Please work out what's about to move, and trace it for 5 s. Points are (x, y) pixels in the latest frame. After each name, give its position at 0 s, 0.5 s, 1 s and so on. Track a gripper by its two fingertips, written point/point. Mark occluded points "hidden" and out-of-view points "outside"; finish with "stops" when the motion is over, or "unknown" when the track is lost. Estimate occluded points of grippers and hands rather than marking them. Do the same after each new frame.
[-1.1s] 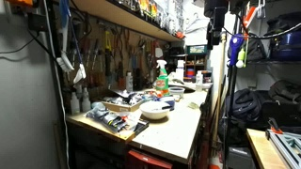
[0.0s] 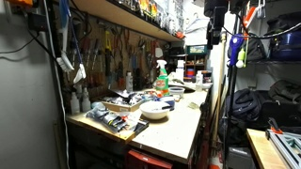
grey round tin: (166, 100) (166, 100) (166, 100) (166, 100) (166, 100) (166, 100) (166, 100) (166, 98) (166, 88) (171, 90) (180, 93)
gripper: (209, 50)/(215, 46) (185, 49)/(183, 48) (178, 75)/(177, 78) (170, 89)/(169, 92) (168, 88)/(166, 92) (168, 97)/(166, 100) (166, 102)/(166, 102) (165, 99)/(165, 100) (164, 90)/(164, 90) (176, 93)/(176, 92) (185, 95)/(186, 95)

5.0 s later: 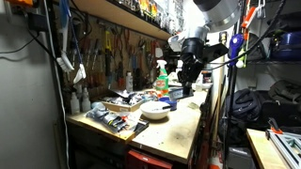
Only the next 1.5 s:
grey round tin: (180, 93) (170, 112) (167, 122) (165, 132)
gripper: (185, 95)/(186, 95) (176, 117)/(177, 117) (172, 133)/(173, 133) (166, 135)/(171, 139)

